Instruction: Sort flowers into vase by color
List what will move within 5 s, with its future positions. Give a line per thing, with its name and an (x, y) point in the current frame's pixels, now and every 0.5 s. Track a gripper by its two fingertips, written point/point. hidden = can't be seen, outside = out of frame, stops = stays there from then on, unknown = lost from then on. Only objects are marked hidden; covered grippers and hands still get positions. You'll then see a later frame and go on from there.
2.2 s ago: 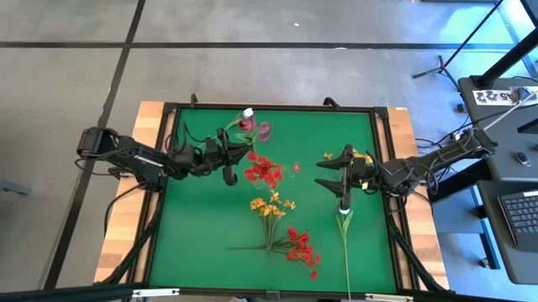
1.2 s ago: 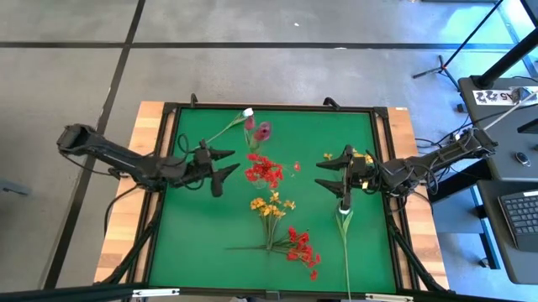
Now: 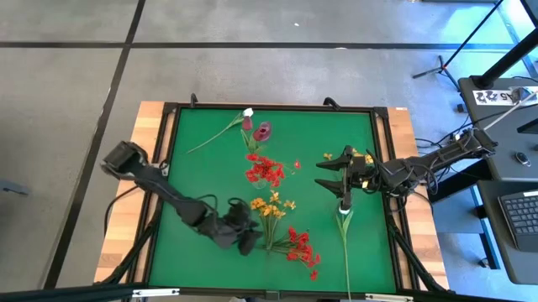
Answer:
yellow flower bunch: (272, 215) (272, 215) (272, 213) (288, 224) (288, 229) (286, 228) (298, 204) (309, 181) (317, 185) (318, 180) (318, 157)
robot's left gripper: (259, 226)/(264, 235) (264, 227)/(270, 234) (263, 223)/(269, 230) (272, 230)/(272, 230) (271, 244)/(271, 244) (243, 216)/(243, 216) (254, 158)/(254, 158) (273, 145)/(273, 145) (287, 159)/(287, 159) (284, 159)/(284, 159) (265, 155)/(269, 164)
robot's right gripper: (316, 180)/(317, 166) (316, 180)/(317, 166) (316, 180)/(317, 166) (316, 180)/(317, 166) (318, 179)/(318, 164) (344, 182)/(337, 166) (318, 197)/(314, 179) (294, 188)/(298, 169) (283, 180)/(290, 162) (284, 168)/(285, 166) (292, 151)/(293, 151)

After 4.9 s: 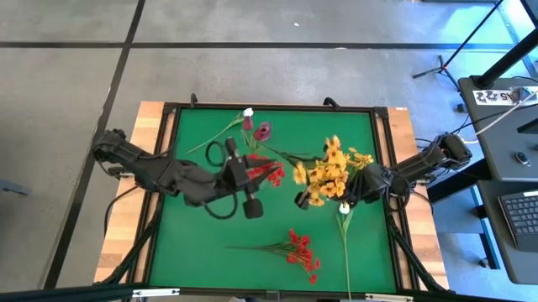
yellow flower bunch: (318, 169) (320, 126) (308, 93) (290, 98) (284, 103) (279, 107) (279, 108) (278, 110) (282, 110) (279, 110) (272, 113)
robot's left gripper: (274, 162)/(276, 168) (240, 129)/(245, 138) (234, 112)/(238, 118) stops
robot's right gripper: (289, 157)/(289, 157) (298, 115)/(299, 115) (290, 98)/(290, 98) (277, 109)/(277, 108) (274, 114)/(274, 114) (273, 117)/(273, 116) (271, 118)/(271, 116) (273, 121)/(276, 110) (279, 120)/(283, 105) (278, 117)/(282, 103) (277, 115)/(281, 102)

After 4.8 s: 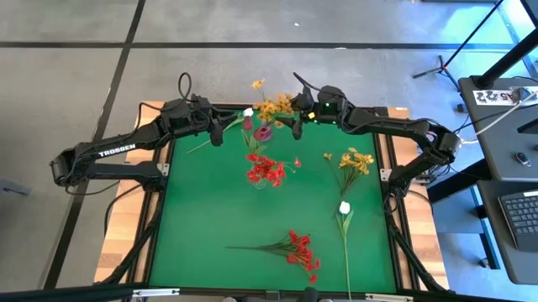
yellow flower bunch: (272, 111) (270, 118) (268, 125) (266, 129) stops
yellow flower bunch: (351, 169) (351, 169) (351, 169) (351, 169) (351, 169) (351, 169) (351, 169) (351, 169) (351, 169) (340, 166) (329, 163)
white tulip: (345, 234) (345, 234) (345, 234) (345, 234) (345, 234) (345, 234) (345, 234) (345, 234) (345, 234) (350, 236) (355, 238)
robot's left gripper: (234, 113)/(237, 117) (233, 113)/(236, 117) (233, 115)/(235, 119) (232, 115)/(235, 119) (232, 118)/(235, 122) (231, 121)/(234, 124) (231, 121)/(234, 124) (231, 121)/(234, 125) (231, 125)/(234, 128) stops
robot's right gripper: (276, 117)/(280, 103) (289, 111)/(294, 96) (315, 118)/(322, 105) (332, 145)/(343, 138) (332, 168)/(343, 161) (337, 182)/(350, 177) (338, 191)/(351, 187) (343, 190)/(356, 188) (338, 188)/(350, 186) (341, 188)/(349, 186) (338, 185)/(339, 185)

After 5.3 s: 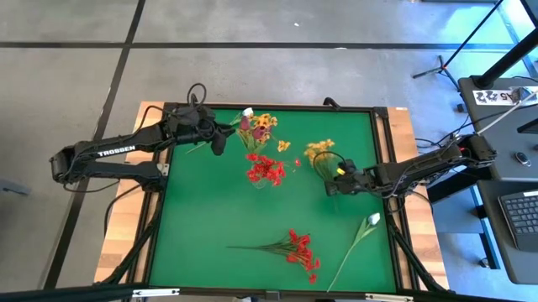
yellow flower bunch: (323, 162) (318, 150) (318, 128) (316, 108) (319, 100) (307, 96) (296, 93) (284, 89) (273, 85) (270, 87) (268, 89)
robot's right gripper: (328, 183)/(328, 183) (319, 173)/(319, 173) (316, 148)/(316, 148) (312, 126)/(312, 126) (310, 117)/(310, 117) (294, 112)/(294, 111) (277, 101)/(277, 101) (280, 96)/(280, 95) (268, 100)/(269, 100) stops

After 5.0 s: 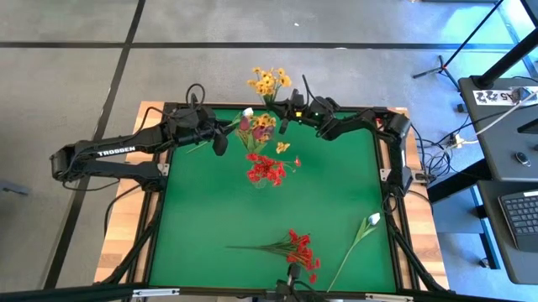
white tulip: (229, 127) (229, 127) (229, 127) (229, 127) (229, 127) (229, 127) (229, 127) (229, 127) (229, 127) (229, 127) (227, 115)
robot's left gripper: (232, 123)/(236, 127) (232, 123)/(235, 127) (232, 123)/(235, 128) (231, 125)/(235, 129) (231, 125)/(234, 130) (223, 122)/(227, 125) (230, 119)/(234, 122) (231, 124)/(235, 128) (229, 125)/(232, 128) (223, 131)/(227, 133) (224, 130)/(224, 130)
robot's right gripper: (267, 103)/(267, 103) (266, 109)/(267, 106) (264, 117)/(267, 112) (270, 123)/(274, 115) (282, 124)/(287, 116) (300, 118)/(306, 111) (305, 123)/(311, 114) (303, 132)/(310, 122) stops

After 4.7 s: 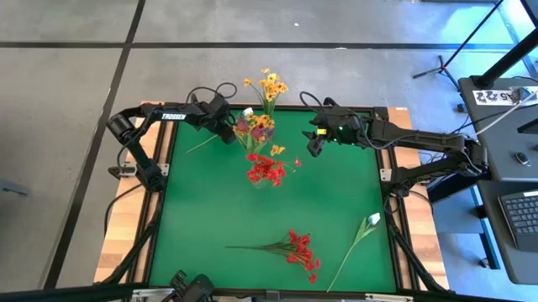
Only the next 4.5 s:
yellow flower bunch: (268, 92) (269, 92) (269, 92) (270, 92) (271, 92) (271, 92) (272, 92) (276, 93) (281, 94) (284, 94)
white tulip: (229, 127) (226, 108) (225, 92) (225, 82) (226, 72) (228, 78) (230, 87) (238, 87) (244, 86) (266, 74)
robot's left gripper: (223, 131)/(225, 132) (225, 124)/(225, 124) (221, 100)/(221, 100) (225, 89)/(225, 89) (234, 84)/(234, 84) (239, 101)/(239, 101) (240, 103)/(240, 103) (245, 105)/(245, 105) (248, 103)/(249, 104) (236, 97)/(237, 103)
robot's right gripper: (303, 132)/(310, 122) (303, 133)/(310, 124) (298, 135)/(304, 125) (291, 136)/(295, 124) (288, 130)/(292, 118) (274, 123)/(277, 109) (250, 119)/(251, 105) (247, 115)/(248, 111) (248, 115)/(248, 115) (260, 104)/(260, 104)

